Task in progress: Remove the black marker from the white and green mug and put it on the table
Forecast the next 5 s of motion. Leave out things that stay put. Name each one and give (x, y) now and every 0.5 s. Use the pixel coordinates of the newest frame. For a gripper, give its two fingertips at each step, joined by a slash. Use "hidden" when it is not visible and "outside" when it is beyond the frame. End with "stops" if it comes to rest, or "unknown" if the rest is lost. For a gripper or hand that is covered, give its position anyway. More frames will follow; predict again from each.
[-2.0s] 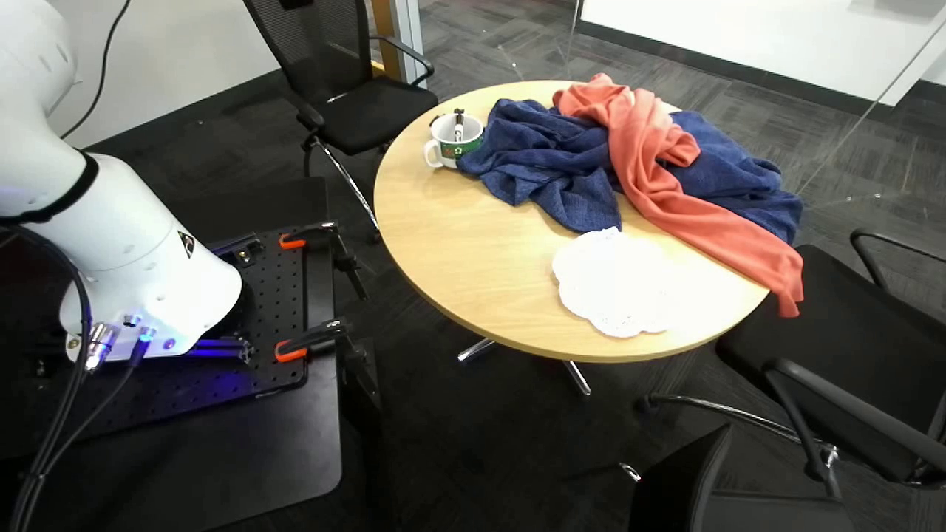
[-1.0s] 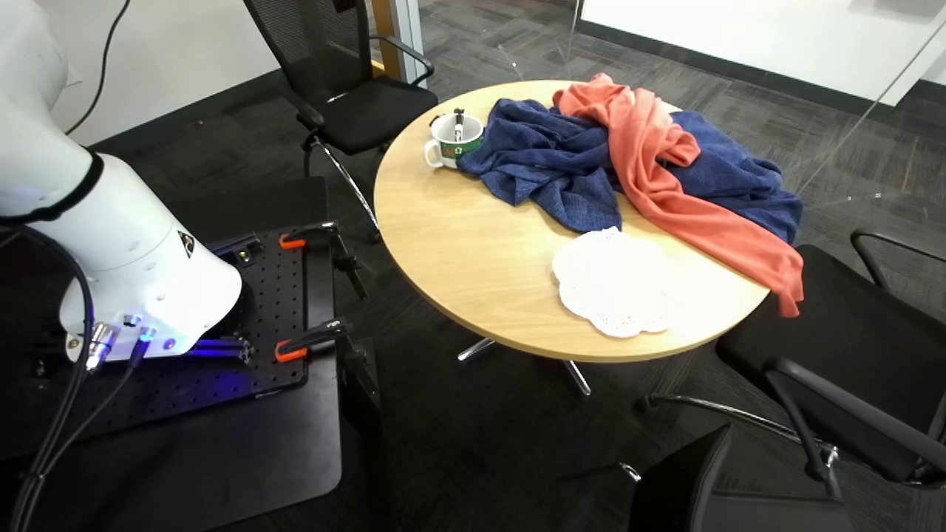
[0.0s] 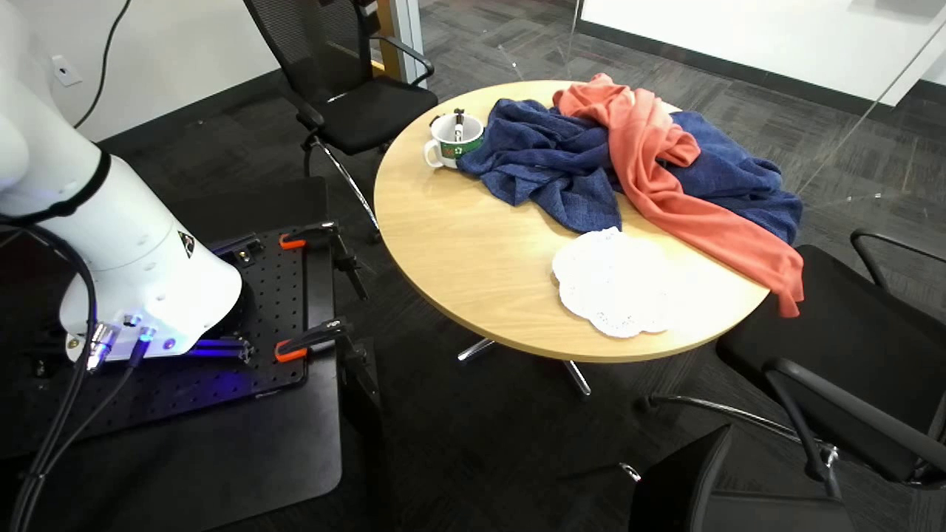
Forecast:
gripper: (376, 30)/(333, 3) (400, 12)/outside (419, 15)/(371, 6) (432, 43)/(387, 38) (444, 62)/(402, 56) (457, 75)/(418, 69) (458, 77)/(419, 71) (458, 88)/(420, 84) (454, 96)/(419, 95) (460, 106)/(434, 106) (465, 112)/(439, 112)

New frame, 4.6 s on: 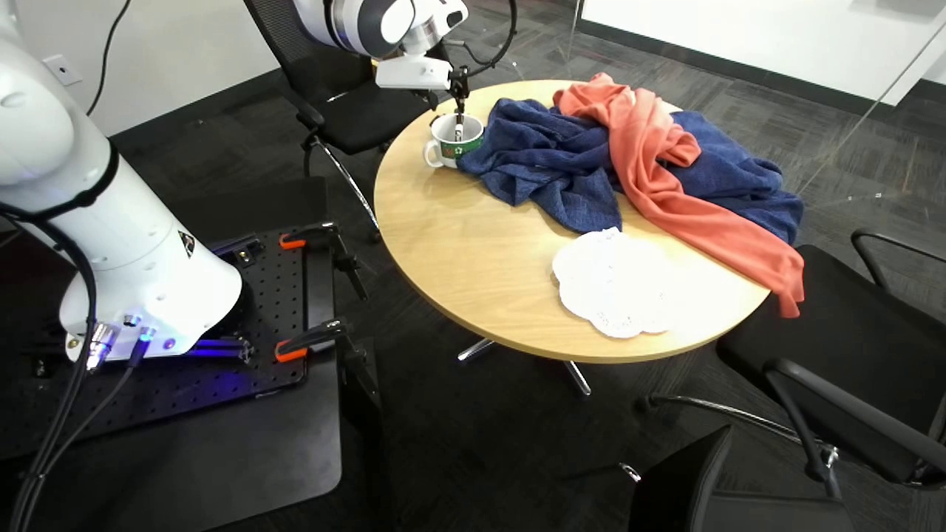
black and white marker: (458, 134) (458, 134) (458, 134) (458, 134) (459, 134) (462, 132) (472, 100) (507, 94) (507, 112) (493, 130) (489, 140)
gripper: (461, 107)/(436, 107) (466, 114)/(439, 114) (472, 125)/(446, 126) (473, 133)/(448, 133) (473, 137)/(451, 137) (469, 135)/(462, 135) (475, 101)/(468, 101) (513, 80)/(506, 79) (518, 111)/(512, 111) (500, 125)/(495, 125) (497, 133)/(492, 132)

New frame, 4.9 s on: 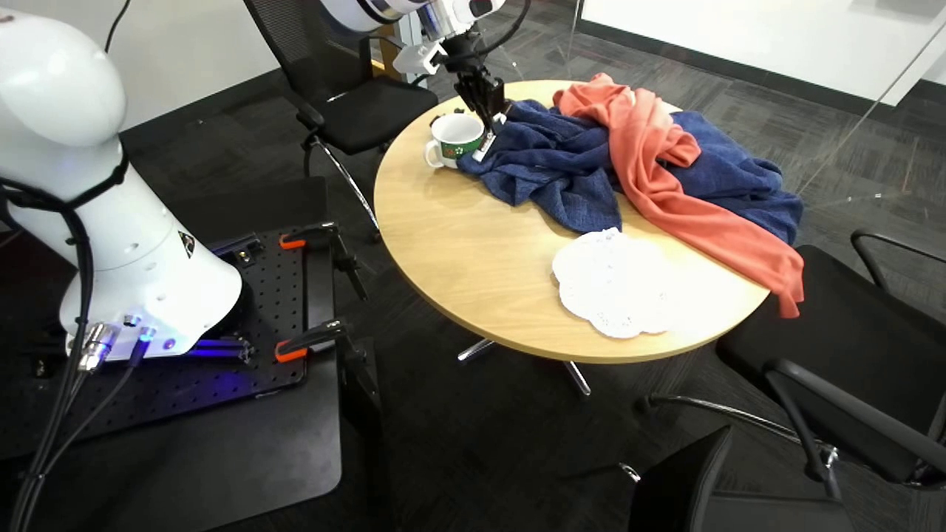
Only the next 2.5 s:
black and white marker: (491, 136) (482, 150) (478, 162) (480, 180) (481, 198) (482, 205)
gripper: (499, 131)/(494, 129) (490, 146)/(484, 143) (484, 159)/(479, 156) (486, 181)/(482, 178) (486, 200)/(482, 197) (488, 209)/(480, 203)

